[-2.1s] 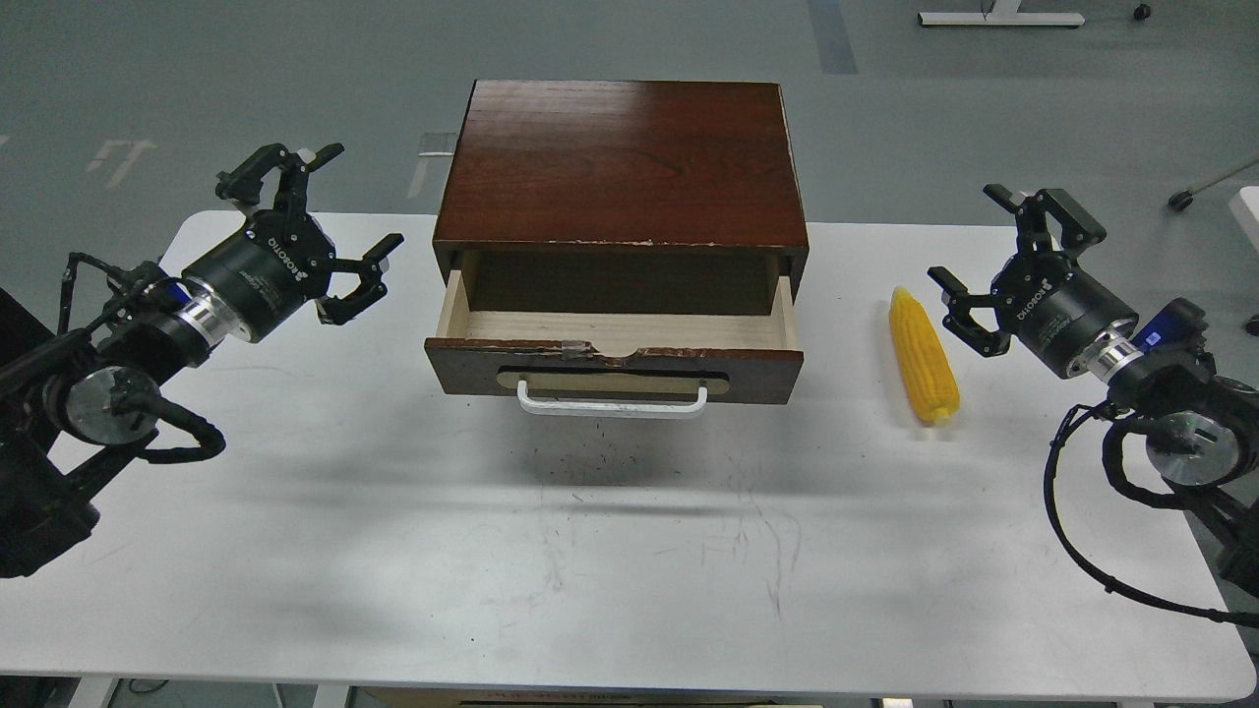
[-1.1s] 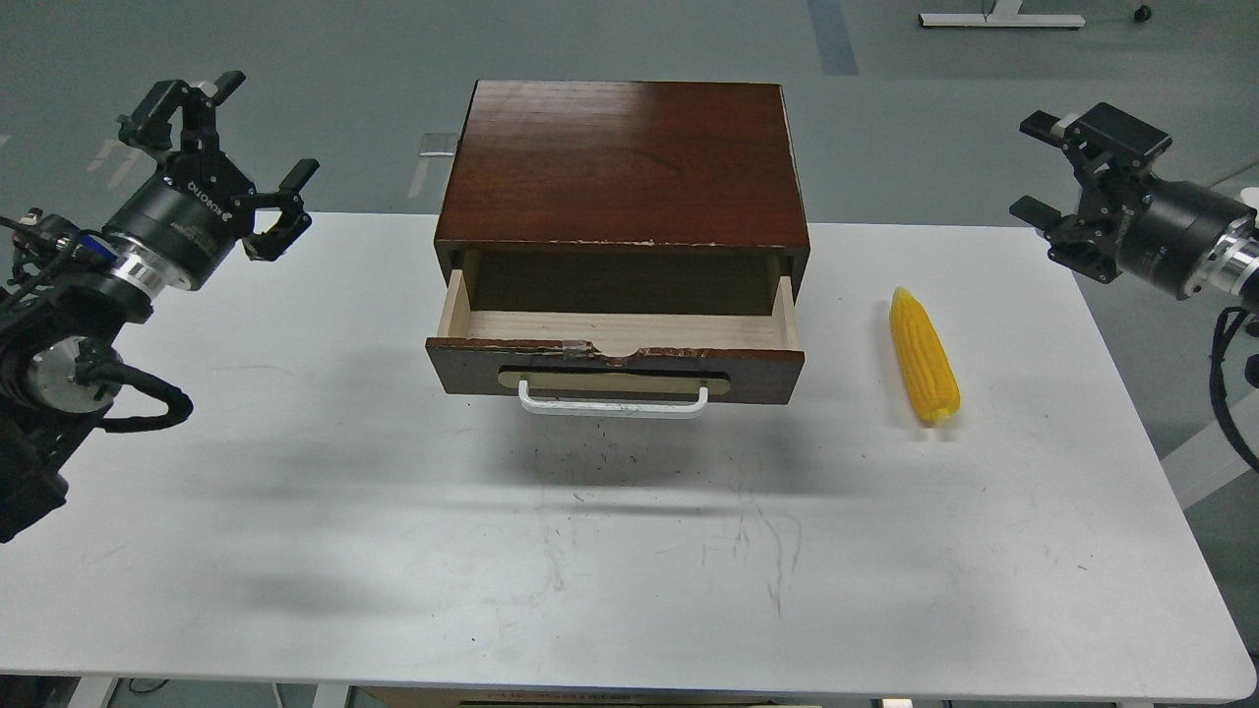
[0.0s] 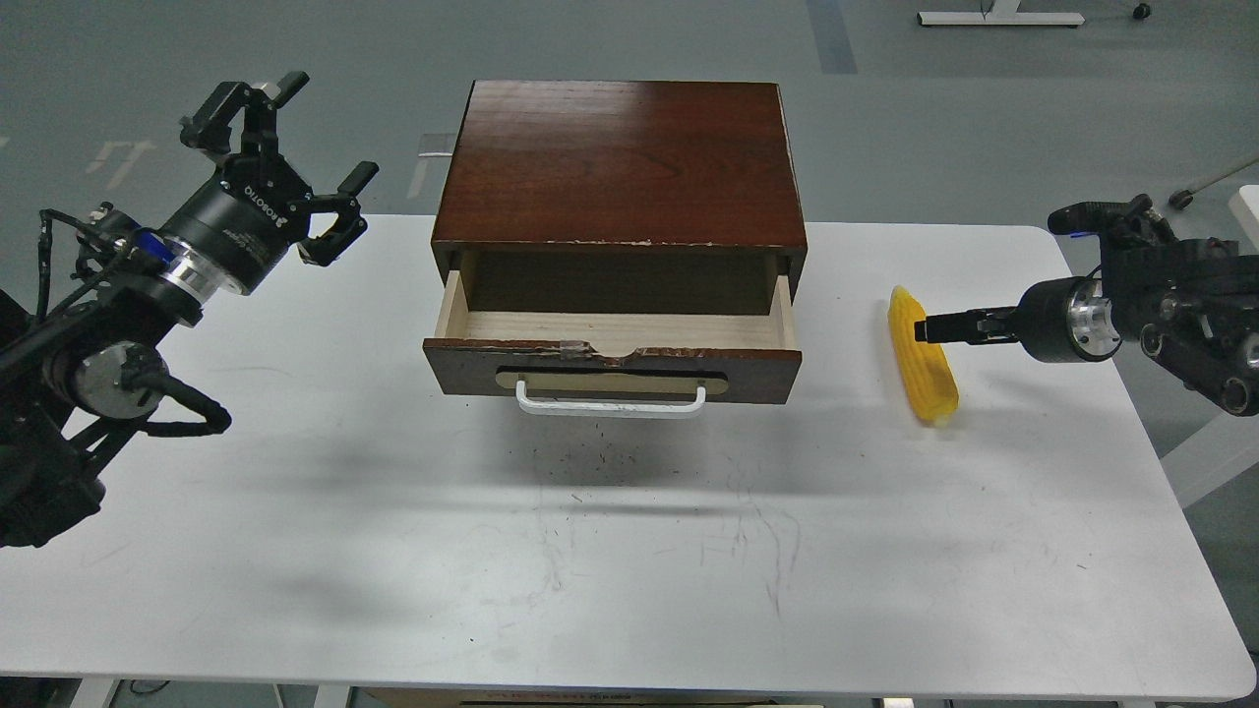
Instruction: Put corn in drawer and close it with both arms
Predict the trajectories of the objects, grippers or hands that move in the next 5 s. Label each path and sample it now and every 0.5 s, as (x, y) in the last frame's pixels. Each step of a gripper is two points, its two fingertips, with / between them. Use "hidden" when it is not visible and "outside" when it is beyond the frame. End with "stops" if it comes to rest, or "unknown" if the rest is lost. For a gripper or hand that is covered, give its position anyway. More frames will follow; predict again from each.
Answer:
yellow corn cob: (923, 358) (923, 358) (923, 358) (916, 358) (908, 246) (804, 152) (637, 187) (623, 250) (622, 301) (645, 326) (645, 326)
robot's left gripper: (288, 69)/(361, 150) (292, 73)/(362, 154) (286, 76)/(357, 157) (284, 75)/(355, 156) (279, 75)/(350, 156) (289, 62)/(362, 146) (281, 67)/(352, 152) (278, 74)/(349, 158) (274, 73)/(344, 158) (235, 49)/(309, 137) (212, 5)/(291, 99)
robot's right gripper: (923, 332)/(986, 331) (916, 358)/(978, 356) (890, 365)/(948, 363) (903, 373)/(920, 372) (916, 279)/(929, 279) (790, 112)/(802, 107) (661, 221)/(669, 207) (649, 286)/(657, 256) (646, 319)/(661, 259) (621, 240)/(662, 170) outside/(871, 60)

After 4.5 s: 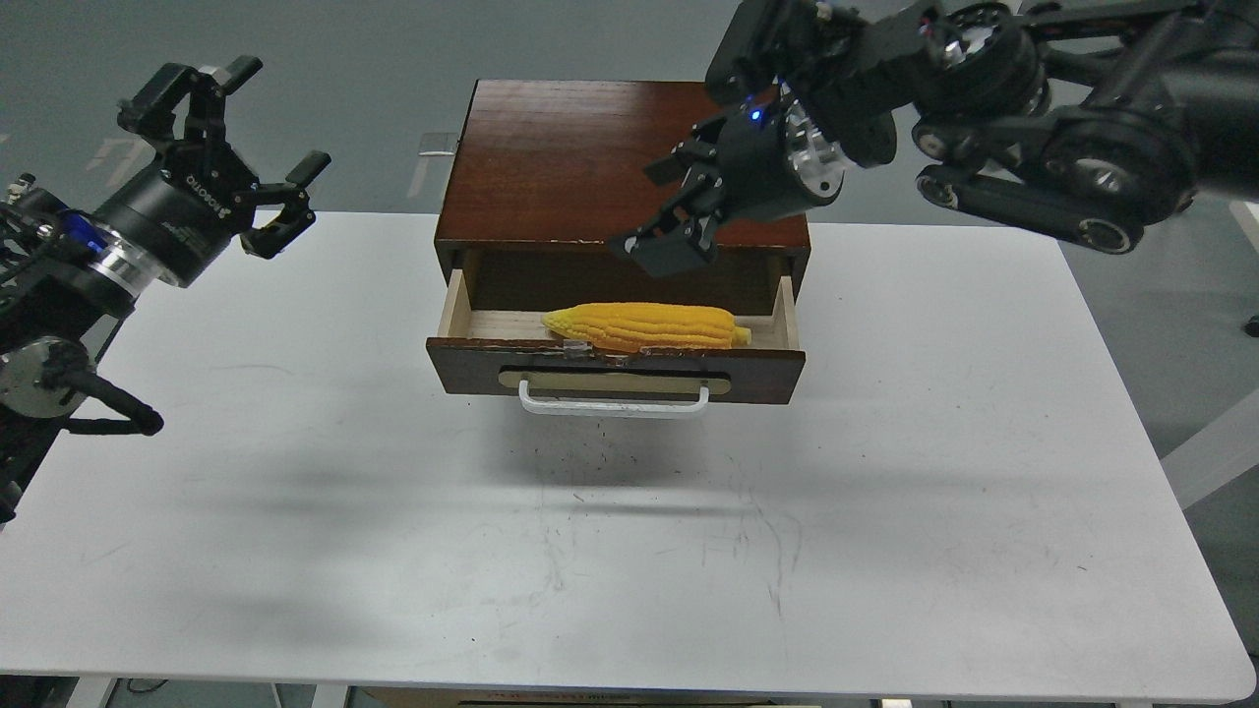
yellow corn cob: (645, 326) (645, 326) (645, 326) (645, 326) (645, 326) (645, 326) (645, 326) (645, 326) (645, 314) (641, 308) (641, 289)
wooden drawer with white handle: (616, 338) (616, 338) (616, 338) (616, 338) (616, 338) (616, 338) (616, 338) (616, 338) (616, 326) (616, 310) (618, 289)
robot's left gripper: (237, 50)/(311, 138) (211, 6)/(290, 100) outside/(405, 55) (702, 264)/(671, 235) (713, 448)/(713, 448) (654, 451)/(654, 451) (616, 446)/(616, 446) (607, 419)/(607, 419) (604, 398)/(604, 398) (587, 376)/(587, 376) (577, 350)/(577, 350)
robot's right gripper: (622, 247)/(661, 176) outside/(867, 58) (1004, 138)/(989, 210) (1011, 181)/(997, 251) (1009, 197)/(997, 266) (1009, 211)/(997, 279) (1005, 217)/(993, 285) (1005, 224)/(993, 291) (1004, 230)/(993, 297) stops

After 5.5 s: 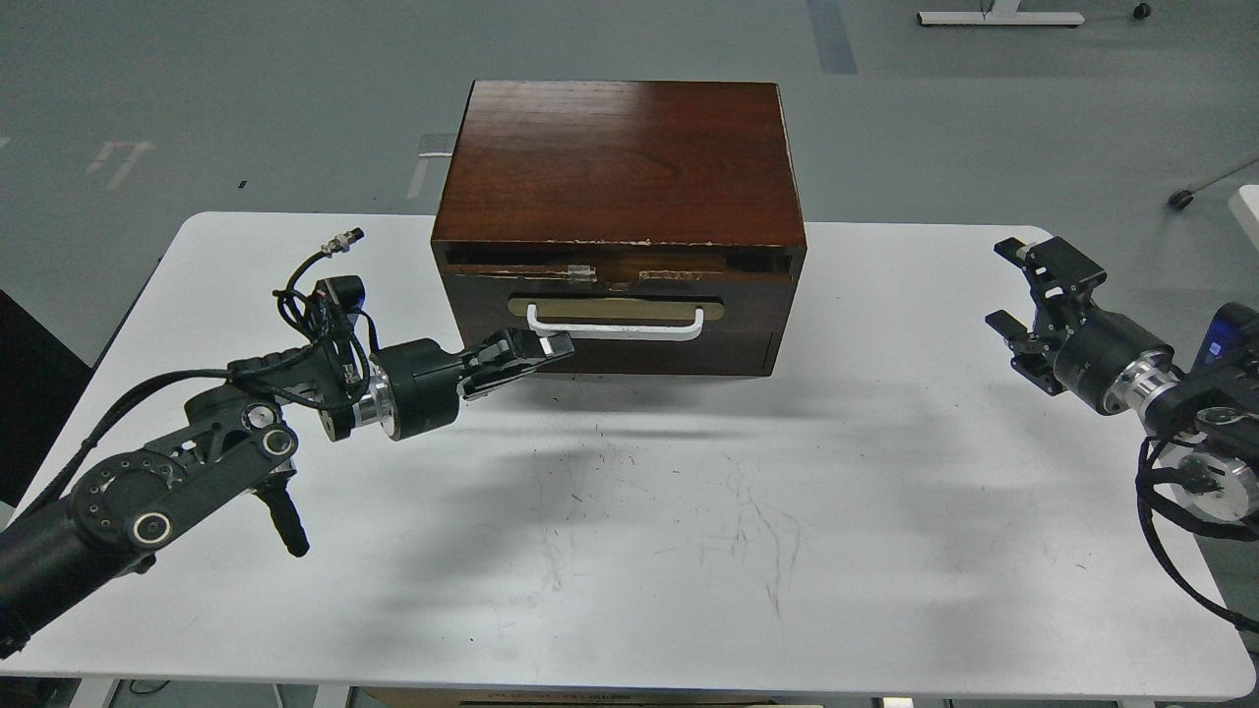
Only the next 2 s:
robot's left gripper: (571, 334)/(571, 334) (569, 319)/(569, 319) (571, 321)/(571, 321) (494, 212)/(507, 281) (315, 136)/(380, 219)
robot's right gripper: (1005, 245)/(994, 311) (1006, 253)/(996, 319) (1006, 256)/(996, 321) (1020, 225)/(1003, 293) (1020, 179)/(979, 252)

